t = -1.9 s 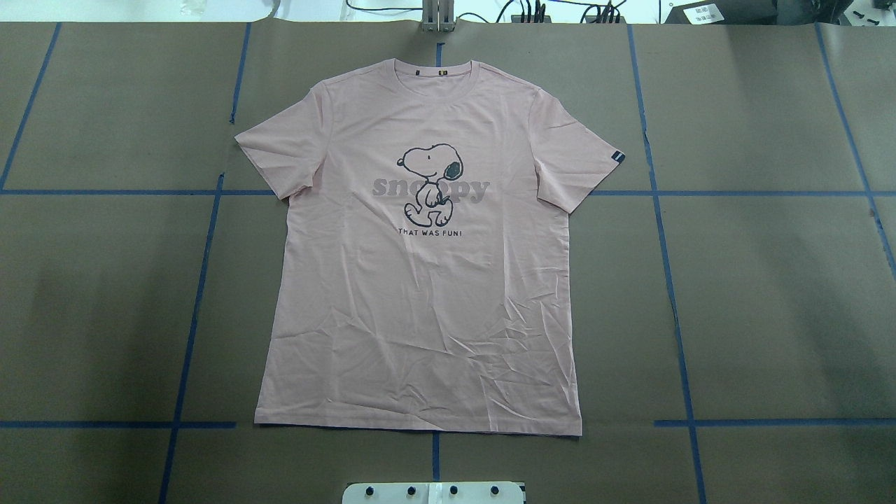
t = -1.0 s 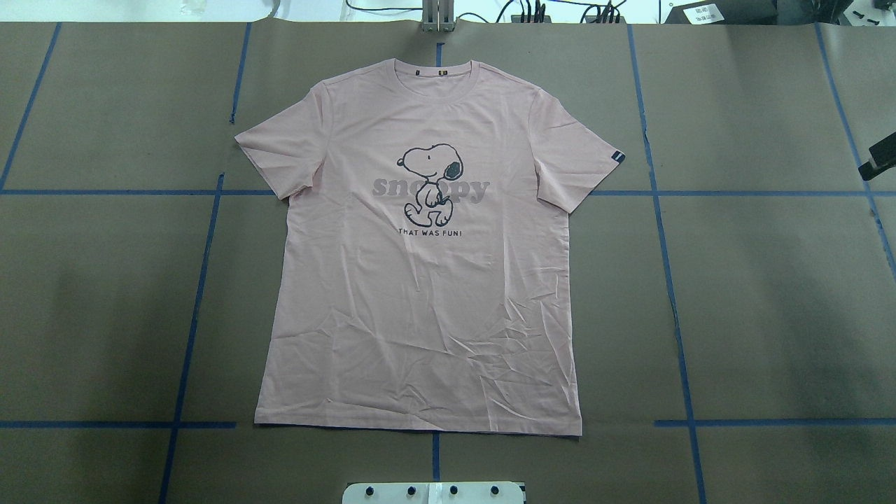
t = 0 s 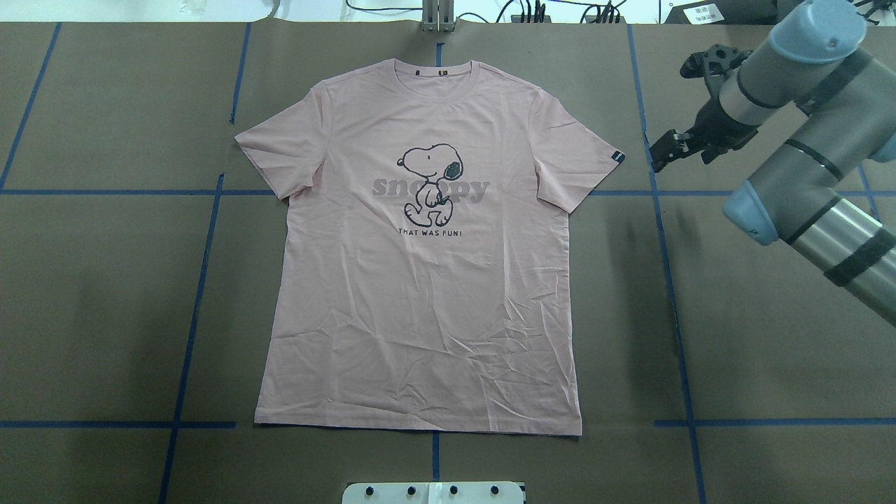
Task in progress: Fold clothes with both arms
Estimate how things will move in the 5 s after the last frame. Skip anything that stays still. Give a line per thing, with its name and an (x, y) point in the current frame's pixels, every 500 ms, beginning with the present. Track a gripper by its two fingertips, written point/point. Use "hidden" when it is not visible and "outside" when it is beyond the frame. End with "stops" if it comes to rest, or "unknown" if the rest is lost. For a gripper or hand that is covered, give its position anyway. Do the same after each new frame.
robot's left gripper: outside outside outside outside outside outside outside outside outside/(30, 137) (165, 138)/(208, 133) (212, 137)/(250, 136)
robot's right gripper: (648, 164)/(693, 158) (609, 134)/(651, 141) (602, 143)/(639, 150) (602, 150)/(620, 153) (598, 145)/(599, 145) (554, 143)/(554, 143) (503, 124)/(504, 125) (496, 117)/(513, 122) (491, 112)/(536, 125) (558, 129)/(604, 146) (597, 140)/(643, 158)

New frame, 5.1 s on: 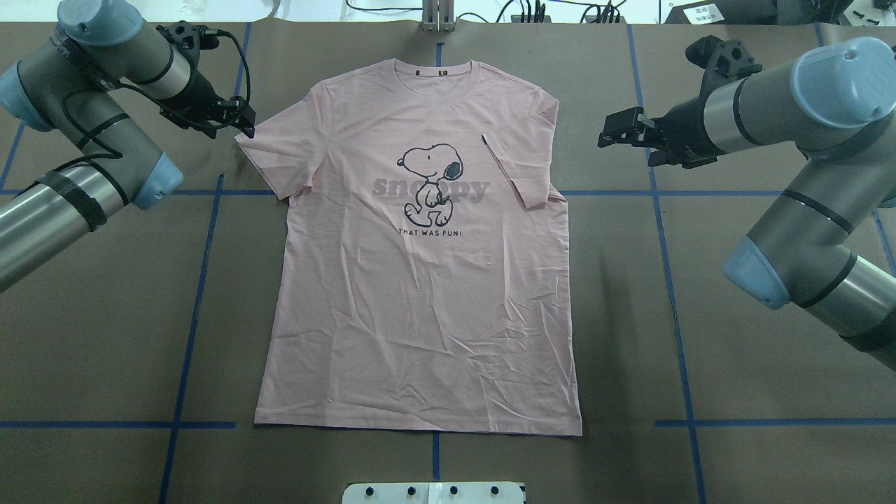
robot's left gripper: (216, 137)/(252, 137) (223, 137)/(250, 137) (230, 136)/(247, 136) (233, 138)/(248, 138) (244, 140)/(249, 140) (307, 122)/(307, 122) (353, 131)/(353, 131) (354, 123)/(355, 123) (327, 142)/(360, 133) (275, 200)/(313, 183) (253, 213)/(293, 195)
robot's right gripper: (598, 141)/(644, 159) (598, 142)/(644, 159) (598, 142)/(644, 159) (598, 143)/(644, 160) (598, 142)/(644, 160) (596, 141)/(642, 159) (594, 143)/(640, 161) (592, 146)/(638, 164) (562, 164)/(606, 187) (506, 271)/(552, 299) (511, 369)/(553, 399)

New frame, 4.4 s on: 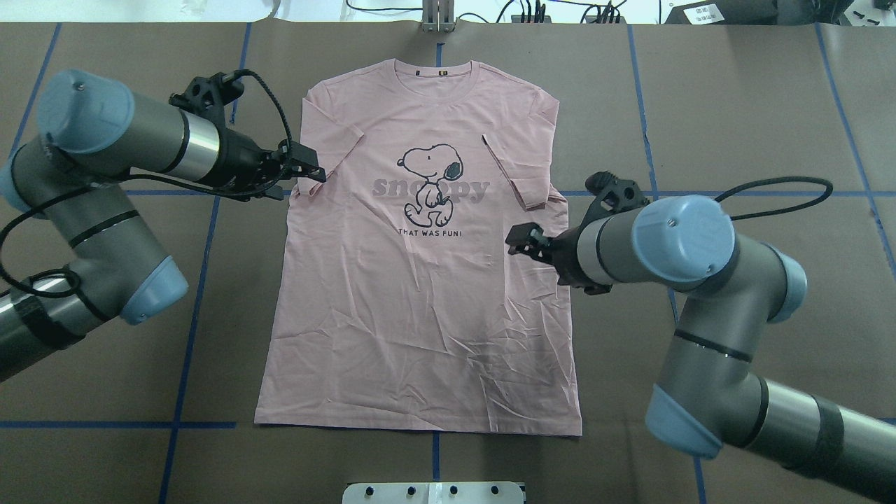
robot's left gripper: (284, 193)/(322, 177) (255, 212)/(295, 194) (252, 213)/(293, 195) (254, 213)/(294, 195) (254, 212)/(295, 194) (259, 230)/(300, 207) (261, 351)/(305, 326) (261, 419)/(307, 396) (253, 424)/(299, 402) (248, 425)/(293, 404) (255, 424)/(289, 407)
robot's right gripper: (511, 250)/(556, 277) (505, 361)/(548, 392) (544, 402)/(575, 425) (560, 412)/(590, 434) (572, 426)/(577, 430) (567, 432)/(568, 432) (569, 422)/(570, 422) stops

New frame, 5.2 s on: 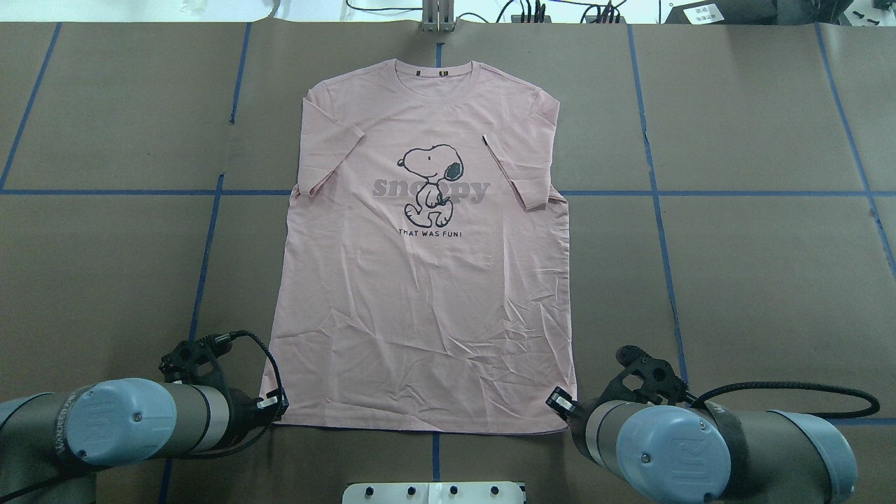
pink Snoopy T-shirt: (424, 253) (426, 262) (428, 271) (430, 280) (429, 245) (427, 209) (424, 196) stops
robot's left gripper: (267, 419)/(282, 412) (275, 417)/(276, 416) (276, 456)/(277, 455) (287, 404)/(289, 403) (302, 259)/(303, 259) (273, 184)/(275, 184) (278, 158)/(280, 157) (289, 145)/(290, 144) (291, 143)/(294, 141) (274, 138)/(308, 123) (260, 159)/(301, 132)
robot's right gripper: (570, 416)/(571, 417) (572, 415)/(572, 416) (605, 443)/(606, 444) (592, 380)/(592, 381) (566, 243)/(567, 244) (579, 161)/(579, 161) (561, 138)/(562, 138) (562, 136)/(562, 136) (552, 132)/(562, 137) (527, 118)/(569, 141) (532, 185)/(575, 209)

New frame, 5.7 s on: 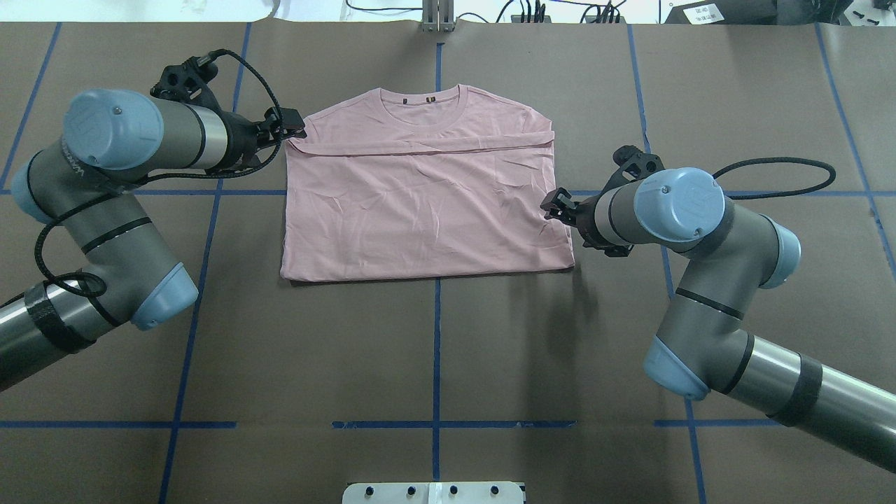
pink Snoopy T-shirt: (424, 190) (424, 190) (425, 191) (440, 206) (460, 229) (499, 295) (511, 326) stops
robot's left gripper: (260, 161)/(301, 134) (261, 159)/(302, 132) (262, 158)/(303, 131) (262, 157)/(303, 129) (267, 153)/(309, 125) (286, 165)/(328, 136) (309, 214)/(350, 179) (312, 291)/(356, 264) (312, 321)/(352, 299) stops
robot's right gripper: (546, 214)/(581, 239) (552, 237)/(586, 260) (552, 250)/(577, 266) (562, 261)/(563, 261) (600, 324)/(601, 324) (598, 467)/(604, 470) (602, 402)/(641, 430) (595, 246)/(640, 278) (598, 221)/(644, 250) stops

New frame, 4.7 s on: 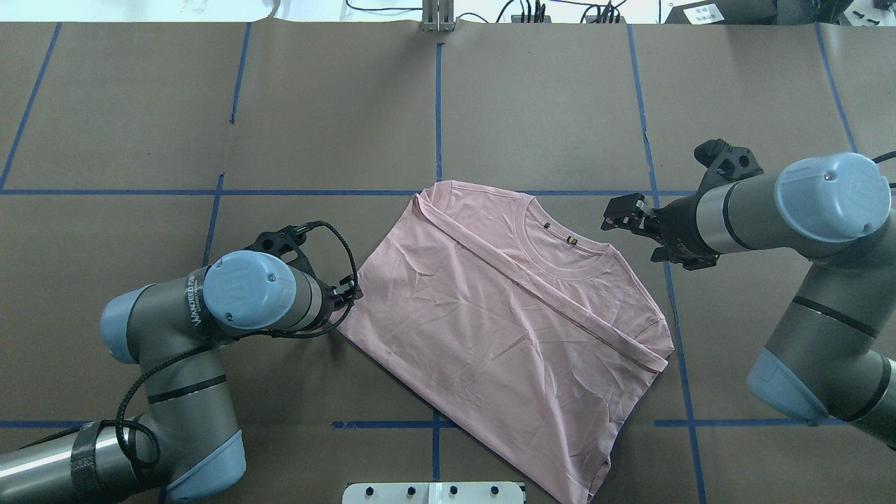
pink Snoopy T-shirt: (511, 326) (511, 326) (511, 326) (511, 326) (481, 306) (441, 268) (429, 244) stops
robot's left gripper: (315, 319)/(350, 301) (317, 318)/(349, 300) (320, 317)/(346, 303) (329, 299)/(331, 298) (309, 241)/(310, 241) (330, 130)/(331, 130) (336, 101)/(338, 100) (288, 116)/(311, 105) (282, 123)/(305, 111) stops
robot's right gripper: (603, 224)/(648, 252) (603, 226)/(648, 254) (602, 227)/(648, 255) (603, 228)/(648, 256) (602, 227)/(647, 255) (601, 223)/(646, 252) (586, 214)/(631, 242) (512, 224)/(560, 250) (449, 305)/(503, 318) (451, 345)/(506, 347) (455, 358)/(509, 357)

